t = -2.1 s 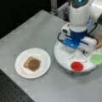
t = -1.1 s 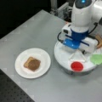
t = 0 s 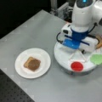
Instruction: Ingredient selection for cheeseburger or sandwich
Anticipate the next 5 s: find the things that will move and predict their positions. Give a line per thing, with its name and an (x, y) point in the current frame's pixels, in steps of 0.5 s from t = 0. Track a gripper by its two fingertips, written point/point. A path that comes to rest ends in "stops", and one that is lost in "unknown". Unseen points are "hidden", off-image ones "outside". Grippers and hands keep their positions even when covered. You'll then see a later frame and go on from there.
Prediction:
red tomato slice: (77, 66) (77, 67) (79, 67) (84, 66) (87, 65) (91, 64) (93, 63) (95, 62) (98, 59) stops
green lettuce leaf: (97, 59) (97, 59) (98, 58) (99, 55) (100, 52) (100, 49) (99, 47) (98, 45) (96, 42) stops
brown bread slice: (97, 42) (97, 41) (96, 40) (94, 39) hidden hidden hidden hidden hidden hidden hidden
yellow cheese slice: hidden hidden hidden hidden hidden hidden (65, 37) (63, 39) (61, 41) stops
gripper: (70, 48)/(82, 53) (69, 48)/(82, 53) (69, 48)/(82, 52) (69, 49)/(83, 51) (69, 50)/(83, 50) (70, 51)/(84, 50) (71, 52)/(84, 49) (71, 53)/(83, 49) (72, 54)/(82, 48) stops

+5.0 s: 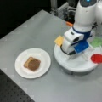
gripper: (72, 54)/(83, 48) (72, 53)/(83, 49) (73, 53)/(84, 49) (73, 53)/(84, 48) (74, 53)/(86, 47) (74, 52)/(86, 47) (73, 50)/(85, 45) (70, 47)/(82, 43) (65, 44)/(79, 42) (62, 40)/(77, 41) (62, 37)/(76, 41)

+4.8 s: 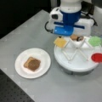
gripper: (62, 37)/(77, 40) (61, 36)/(75, 40) (58, 30)/(70, 34) (55, 26)/(65, 28) (52, 28)/(61, 27) (54, 30)/(61, 27) (52, 33)/(58, 28) (53, 35)/(58, 30) (55, 39)/(59, 33) (57, 40)/(61, 34) (58, 40)/(62, 33)

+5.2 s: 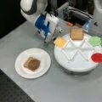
gripper: (59, 40)/(62, 33) (59, 41)/(62, 33) (59, 41)/(63, 34) (59, 41)/(63, 34) (58, 40)/(61, 33) (58, 40)/(61, 33) (58, 41)/(61, 34) (57, 41)/(60, 34) (57, 42)/(60, 35) (57, 43)/(60, 36) (57, 42)/(59, 38)

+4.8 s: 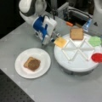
yellow cheese slice: (60, 42) (61, 42) (61, 42) (57, 39) (51, 36) (43, 36) (36, 42) (30, 49) (26, 53) (27, 57) (28, 59)
gripper: (57, 42)/(59, 37) (58, 41)/(58, 40) (58, 40)/(58, 40) (54, 37)/(54, 37) (48, 35)/(48, 35) (40, 35)/(40, 34) (34, 41)/(34, 40) (27, 47)/(27, 47) (24, 51)/(24, 51) (24, 55)/(25, 55) (25, 58)/(26, 58)

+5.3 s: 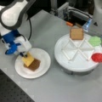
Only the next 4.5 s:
yellow cheese slice: (28, 59) (28, 59) (29, 59) (30, 60) (30, 61) (31, 62) (33, 63) (34, 65) stops
gripper: (26, 58)/(26, 58) (26, 57)/(27, 57) (27, 57)/(27, 57) (28, 59)/(28, 59) (28, 59)/(28, 59) (28, 59)/(29, 59) (28, 60)/(29, 60) (28, 60)/(29, 60) (26, 60)/(31, 59) (24, 58)/(32, 58)

